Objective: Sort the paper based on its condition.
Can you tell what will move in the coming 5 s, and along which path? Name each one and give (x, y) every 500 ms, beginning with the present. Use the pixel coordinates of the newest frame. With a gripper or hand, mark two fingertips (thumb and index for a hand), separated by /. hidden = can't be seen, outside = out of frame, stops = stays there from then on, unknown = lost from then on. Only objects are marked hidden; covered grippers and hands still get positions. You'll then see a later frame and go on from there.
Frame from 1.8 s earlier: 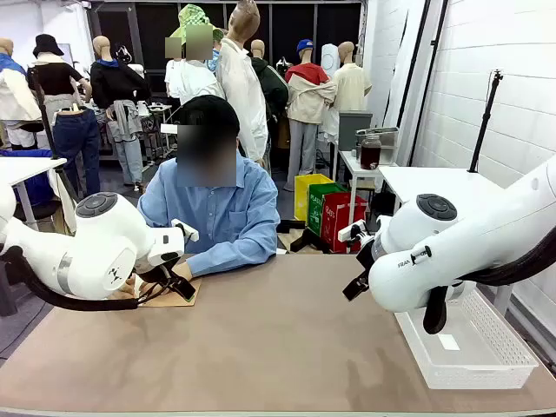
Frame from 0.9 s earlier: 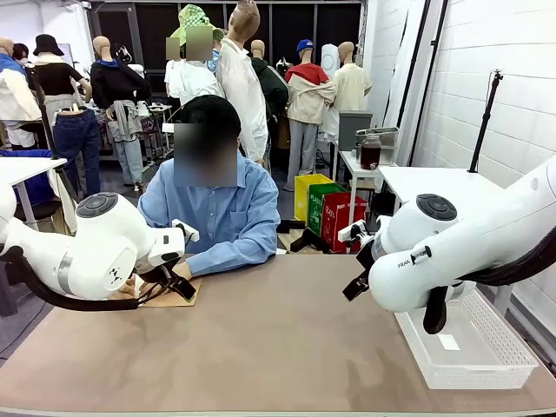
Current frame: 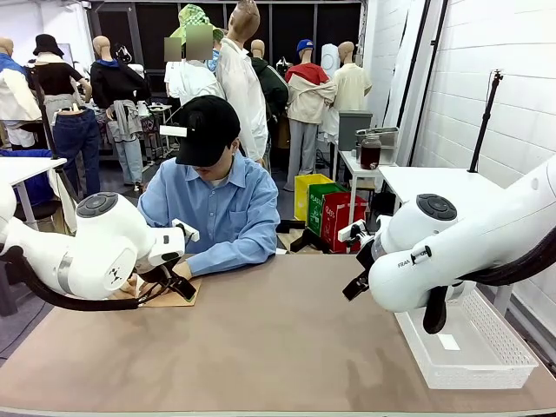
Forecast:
hand on the left: (136, 282)/(135, 293) (132, 282)/(131, 295) (131, 283)/(130, 294) (129, 283)/(129, 294) (129, 282)/(129, 294) (129, 282)/(128, 294) (127, 282)/(126, 294) stops
robot's left gripper: (195, 302)/(171, 286) (191, 284)/(167, 268) (178, 260)/(152, 243) (178, 234)/(153, 216) (182, 225)/(156, 207) stops
robot's right gripper: (371, 282)/(347, 298) (371, 259)/(346, 274) (378, 233)/(353, 249) (380, 212)/(356, 228) (382, 207)/(357, 222) stops

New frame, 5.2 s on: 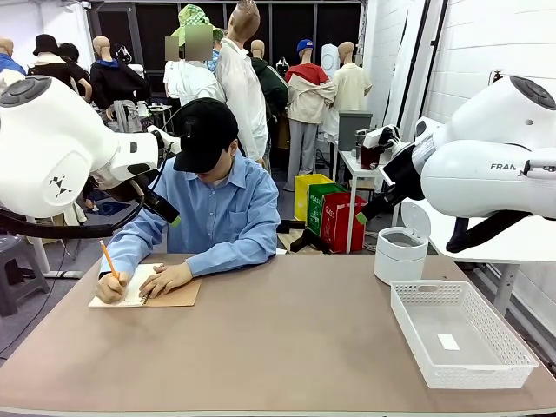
orange pencil: (112, 270) (111, 270) (103, 271) (104, 272) (103, 271) (103, 271) (103, 271) (96, 272) stops
hand on the left: (123, 282)/(122, 294) (122, 282)/(121, 294) (116, 282)/(116, 294) (117, 283)/(118, 295) (116, 283)/(116, 294) (115, 283)/(114, 294) (115, 283)/(113, 294) (109, 283)/(110, 295) stops

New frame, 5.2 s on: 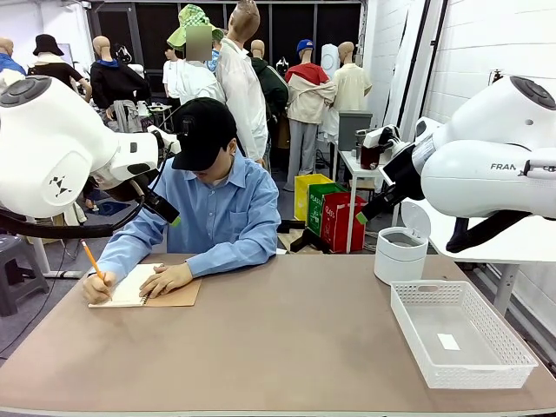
orange pencil: (97, 270) (95, 271) (95, 271) (93, 271) (89, 271) (89, 272) (88, 271) stops
hand on the left: (109, 282)/(109, 294) (108, 283)/(107, 294) (107, 283)/(105, 294) (104, 283)/(103, 293) (101, 283)/(99, 293) (101, 284)/(100, 294) (100, 284)/(99, 294) (99, 284)/(97, 294) stops

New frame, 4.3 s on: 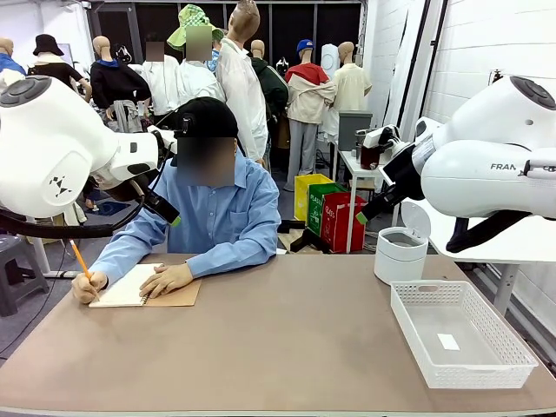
white sheet of paper: (127, 285) (127, 285) (127, 285) (127, 285) (127, 285) (127, 285) (128, 284) (130, 280) (136, 272) (159, 248) (182, 223)
orange pencil: (85, 270) (85, 270) (85, 270) (84, 270) (102, 268) (153, 272) (182, 282) (193, 284) (202, 287) stops
hand on the left: (96, 284)/(95, 294) (96, 284)/(94, 294) (95, 284)/(94, 294) (95, 284)/(93, 295) (107, 280)/(107, 292) (117, 284)/(120, 295) (104, 294)/(111, 301) (118, 285)/(125, 296) (133, 271)/(140, 284) (157, 237)/(163, 246) (180, 203)/(185, 208)
hand on the right: (154, 269)/(140, 290) (154, 269)/(140, 290) (154, 269)/(140, 290) (154, 269)/(140, 290) (155, 265)/(145, 285) (166, 263)/(162, 278) (176, 272)/(173, 282) (168, 278)/(160, 292) (161, 282)/(149, 300) stops

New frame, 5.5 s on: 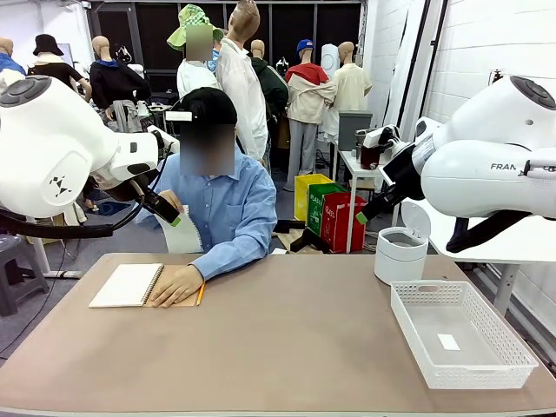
white sheet of paper: (180, 229) (169, 235) (175, 237) (184, 242) (194, 237) hidden hidden hidden hidden hidden (233, 271)
hand on the left: (175, 213)/(182, 213) (157, 230)/(165, 228) (170, 233)/(174, 240) (179, 234)/(182, 243) (190, 232)/(196, 244) (188, 224)/(196, 235) (186, 229)/(191, 236) (182, 229)/(185, 237) (178, 227)/(181, 237) (178, 225)/(182, 236) (169, 227)/(173, 245)
hand on the right: (162, 282)/(150, 300) (182, 224)/(170, 245) (189, 246)/(185, 251) (206, 240)/(190, 247) (198, 229)/(193, 237) (193, 225)/(189, 239) (195, 226)/(190, 237) (189, 219)/(184, 232) (184, 213)/(177, 229) (200, 225)/(190, 236) (234, 249)/(228, 256)

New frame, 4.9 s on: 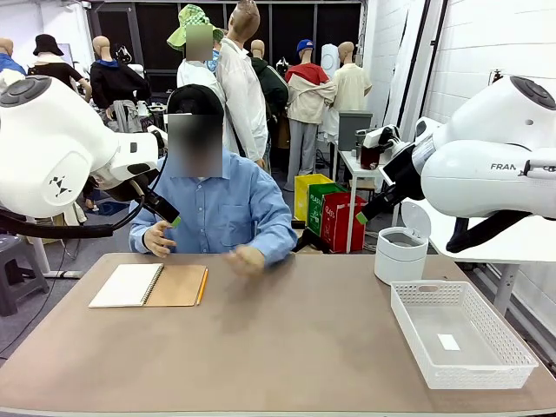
white sheet of paper: (235, 263) (225, 301) (222, 308) stops
orange pencil: (202, 287) (202, 287) (202, 287) (202, 287) (202, 286) (201, 282) (198, 251) (103, 251) (109, 266) (114, 273) (116, 275)
hand on the left: (170, 225)/(175, 244) (163, 234)/(165, 246) (166, 237)/(167, 247) (179, 248)/(178, 260) (201, 266)/(199, 287) (207, 273)/(202, 289) (196, 253)/(191, 266) (116, 253)/(109, 256) (127, 273)/(126, 280) (132, 282)/(133, 291) (133, 283)/(134, 293)
hand on the right: (233, 251)/(224, 258) (240, 240)/(242, 249) (240, 240)/(245, 249) (238, 241)/(244, 250) (236, 244)/(243, 251) (236, 244)/(243, 251) (235, 244)/(242, 251) (197, 231)/(204, 240) (165, 258)/(161, 269) (153, 268)/(142, 285) (152, 268)/(139, 289)
robot's right gripper: (385, 204)/(359, 219) (385, 204)/(359, 219) (382, 206)/(357, 221) (342, 224)/(319, 242) (328, 232)/(306, 251) (327, 232)/(305, 250) (304, 244)/(282, 263) (267, 265)/(247, 285) (256, 271)/(238, 292) (256, 271)/(238, 292) (242, 282)/(226, 302)

